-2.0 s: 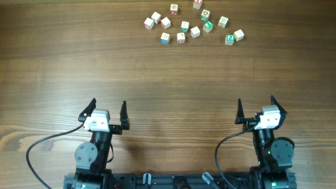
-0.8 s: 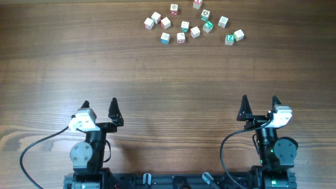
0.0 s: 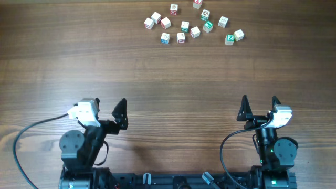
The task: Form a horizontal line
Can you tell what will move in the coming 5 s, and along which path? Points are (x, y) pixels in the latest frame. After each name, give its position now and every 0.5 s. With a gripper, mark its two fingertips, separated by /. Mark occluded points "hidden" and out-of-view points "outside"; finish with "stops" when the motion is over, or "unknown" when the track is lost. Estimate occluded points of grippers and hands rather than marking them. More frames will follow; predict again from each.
robot's left gripper: (99, 99)/(124, 100) (100, 82)/(125, 80) (99, 77)/(124, 75) (112, 78)/(135, 75) (149, 35)/(173, 39) (157, 7)/(178, 11) (158, 33)/(175, 33) (163, 37)/(168, 38) (161, 44)/(166, 44) (164, 68)/(169, 67) (162, 70)/(167, 70)

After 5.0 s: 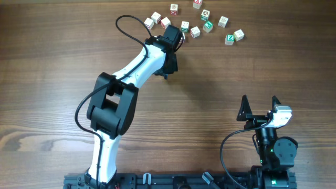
robot's left gripper: (162, 70)/(167, 70) (165, 73)/(170, 73) (165, 73)/(169, 74) (165, 75)/(171, 76) (161, 80)/(177, 82) (165, 79)/(174, 80) (166, 78)/(174, 78) (166, 77)/(174, 77) (162, 76)/(180, 77) (154, 96)/(177, 98) (110, 89)/(143, 91)

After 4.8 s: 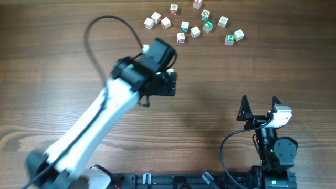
robot's left gripper: (139, 83)/(167, 86) (83, 103)/(118, 105) (68, 111)/(105, 112) (62, 115)/(100, 115) stops
robot's right gripper: (245, 96)/(272, 96) (245, 96)/(272, 96) (245, 96)/(272, 96) (245, 96)/(273, 96) (238, 97)/(247, 100) (235, 93)/(252, 91) (227, 41)/(250, 48) (178, 32)/(201, 30) (171, 38)/(191, 36) (174, 39)/(184, 38) (189, 39)/(196, 38)

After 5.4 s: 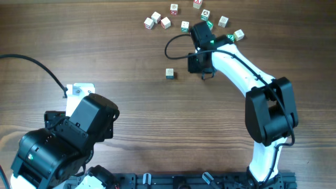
block with green top: (208, 27) (208, 27) (208, 27) hidden hidden hidden (212, 26) hidden hidden hidden (203, 70)
robot's right gripper: (193, 68)/(200, 68) (180, 70)/(188, 71) (178, 71)/(188, 72) (193, 9)/(219, 10) (197, 21)/(213, 27) (203, 26)/(210, 30) (216, 8)/(233, 12) (205, 19)/(219, 25) (208, 25)/(214, 28) (216, 39)/(223, 40) (193, 71)/(200, 71)

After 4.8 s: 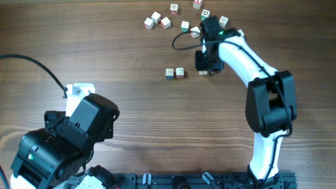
block with green top: (203, 70) hidden hidden (193, 75) (193, 75) (191, 74) (189, 74) (188, 74) (187, 74) (187, 74) hidden
robot's right gripper: (201, 67)/(208, 67) (188, 73)/(195, 73) (191, 82)/(204, 82) (209, 81)/(211, 81) (200, 76)/(202, 76) (197, 76)/(199, 76) (194, 72)/(196, 72) (192, 72)/(194, 72) (194, 55)/(197, 55) (202, 82)/(203, 82) (191, 84)/(191, 84)

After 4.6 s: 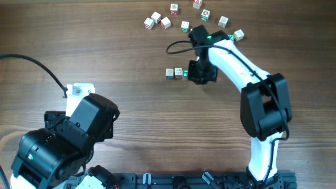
robot's right gripper: (197, 83)/(198, 83) (190, 83)/(190, 83) (188, 81)/(188, 81) (187, 80)/(187, 80) (187, 80)/(187, 80) (189, 85)/(190, 85) (199, 72)/(200, 72) (193, 70)/(194, 70) (191, 73)/(192, 73) (196, 64)/(197, 64) (181, 59)/(181, 59)

